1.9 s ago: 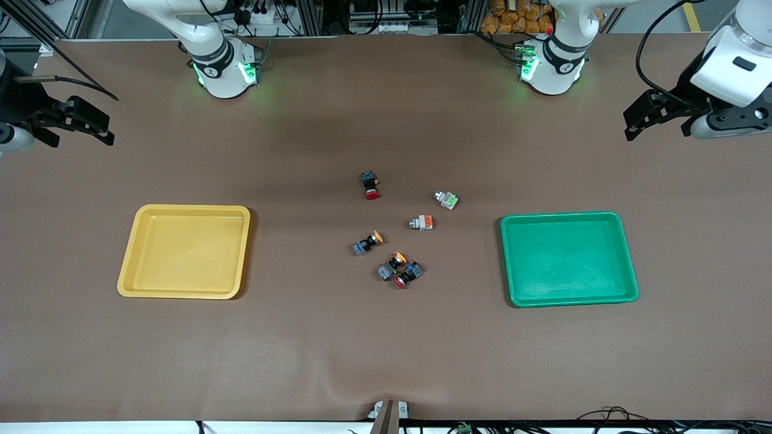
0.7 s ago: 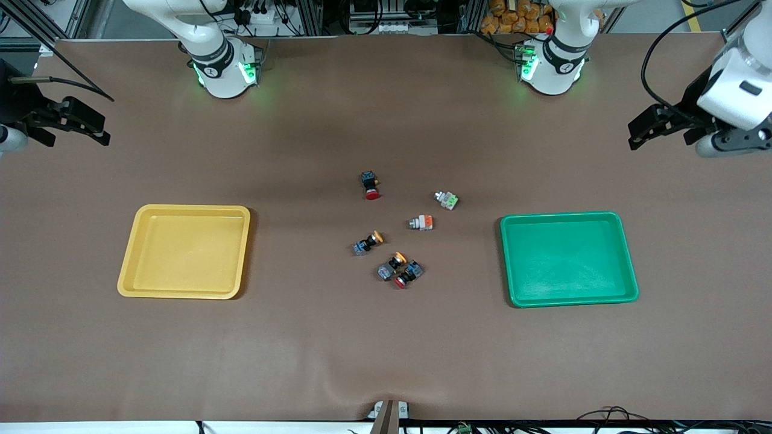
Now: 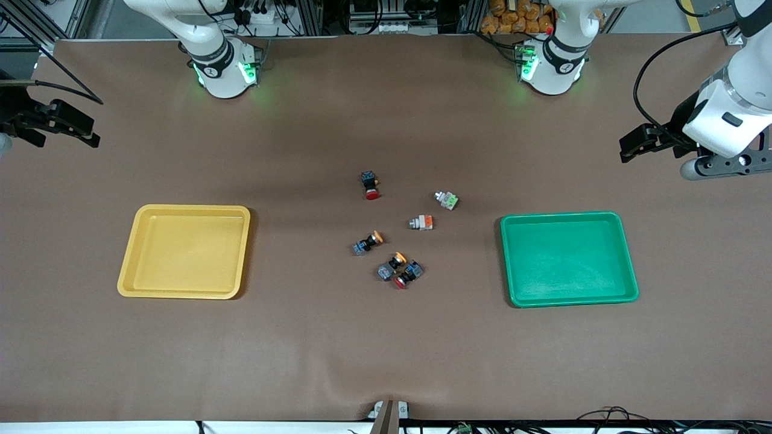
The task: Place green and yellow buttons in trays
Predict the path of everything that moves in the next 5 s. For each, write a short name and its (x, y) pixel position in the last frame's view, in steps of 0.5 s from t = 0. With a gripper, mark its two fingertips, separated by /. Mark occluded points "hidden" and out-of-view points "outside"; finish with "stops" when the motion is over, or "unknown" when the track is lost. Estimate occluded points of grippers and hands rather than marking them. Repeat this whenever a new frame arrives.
white and green button: (446, 199) (446, 199) (446, 199) (446, 199) (446, 199) (446, 199) (446, 199) (446, 199) (451, 201) (497, 218) (542, 236)
robot's left gripper: (624, 160)/(672, 155) (618, 164)/(665, 159) (597, 179)/(640, 174) (546, 187)/(583, 178) (511, 190)/(542, 175) (462, 202)/(483, 179) (446, 209)/(463, 186) (439, 212)/(455, 189) (440, 210)/(450, 195) (461, 221)/(468, 211) (536, 246)/(546, 237)
robot's right gripper: (47, 143)/(97, 143) (51, 147)/(100, 147) (57, 153)/(105, 153) (75, 176)/(119, 177) (73, 176)/(117, 178) (85, 173)/(127, 182) (140, 193)/(177, 201) (189, 210)/(221, 223) (228, 209)/(258, 228) (286, 214)/(309, 239) (335, 222)/(353, 248)

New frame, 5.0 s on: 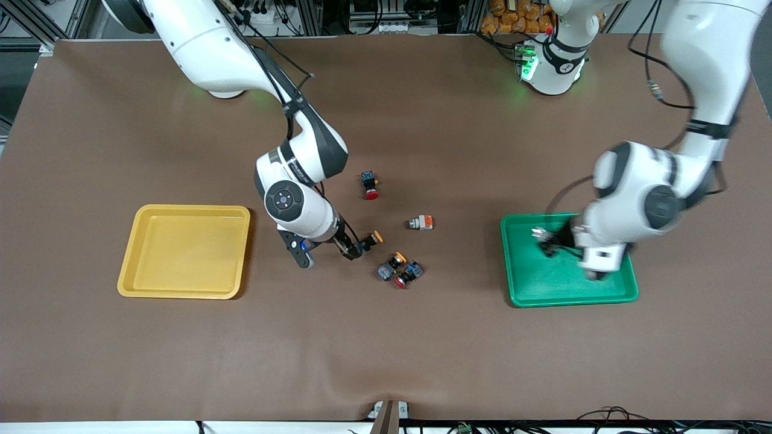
white and green button: (544, 236) (584, 248) (600, 255) stops
white and orange button: (421, 222) (421, 222) (421, 222) (421, 222) (421, 222) (421, 222) (421, 222) (421, 222) (421, 222) (422, 223) (439, 232)
yellow-capped black and blue button: (368, 242) (368, 242) (358, 239) (333, 235) (265, 243) (201, 249) (178, 251) (182, 252) (182, 252) (182, 252) hidden
robot's left gripper: (540, 247)/(550, 238) (604, 258)/(615, 251) (595, 264)/(607, 257) (584, 267)/(604, 256) (534, 258)/(559, 240) (482, 240)/(502, 215) (440, 228)/(454, 201) (423, 232)/(435, 205) (420, 232)/(431, 205) (420, 231)/(426, 216) (438, 240)/(442, 227)
robot's right gripper: (336, 223)/(354, 249) (350, 234)/(365, 259) (359, 240)/(366, 253) (328, 235)/(336, 243) (260, 244)/(271, 249) (190, 255)/(201, 257) (176, 258)/(186, 259) (169, 257)/(197, 260) (171, 255)/(200, 260) (186, 251)/(216, 259) (221, 243)/(249, 256)

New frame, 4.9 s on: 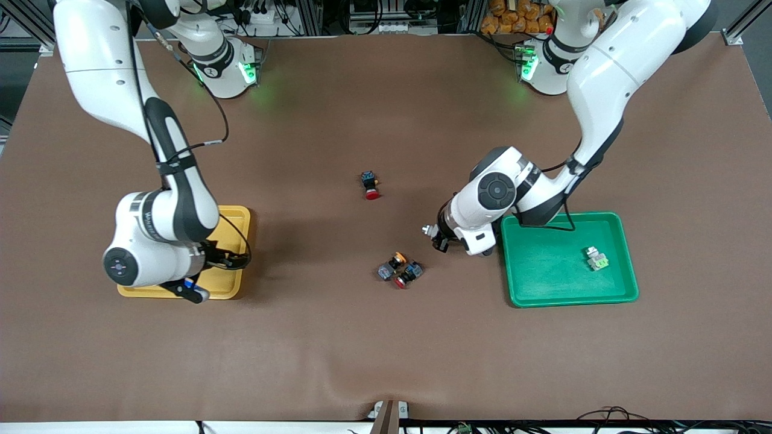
white and orange button: (434, 231) (481, 237) (529, 243) (563, 247) (571, 251) stops
yellow-capped black and blue button: (392, 265) (392, 265) (392, 265) (392, 265) (392, 265) (392, 265) (389, 266) (372, 266) (318, 264) (275, 261) (231, 257)
robot's left gripper: (436, 240)/(440, 227) (482, 247)/(488, 234) (530, 253)/(538, 242) (564, 257)/(574, 247) (571, 260)/(581, 251) (565, 266)/(579, 253) (561, 278)/(584, 257) (564, 266)/(595, 247) (564, 233)/(603, 216) (571, 209)/(617, 196) (592, 194)/(644, 186)
robot's right gripper: (217, 244)/(245, 256) (282, 236)/(306, 257) (348, 239)/(366, 263) (381, 244)/(396, 268) (384, 252)/(396, 272) (386, 260)/(393, 271) (378, 261)/(390, 280) (370, 268)/(377, 279) (298, 265)/(310, 273) (219, 264)/(233, 267) (206, 264)/(224, 266)

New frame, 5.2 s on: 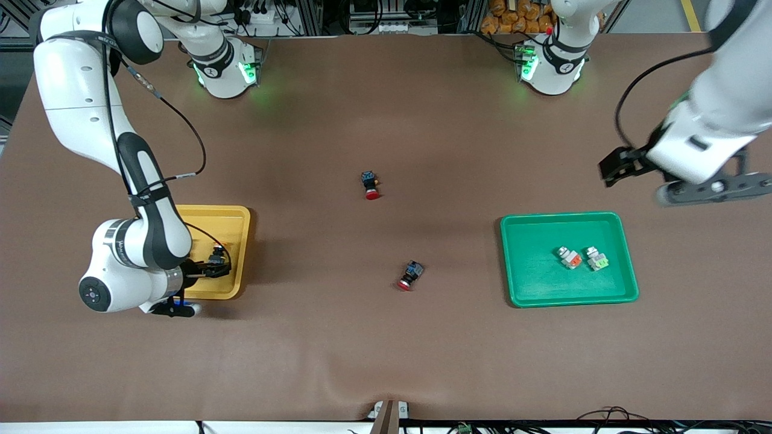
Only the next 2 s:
robot's left gripper: (608, 184)/(662, 178) (660, 154)/(711, 149) (651, 111)/(701, 108) stops
robot's right gripper: (205, 264)/(229, 266) (204, 278)/(235, 275) (138, 265)/(179, 258) (68, 180)/(117, 176) (59, 138)/(106, 138)

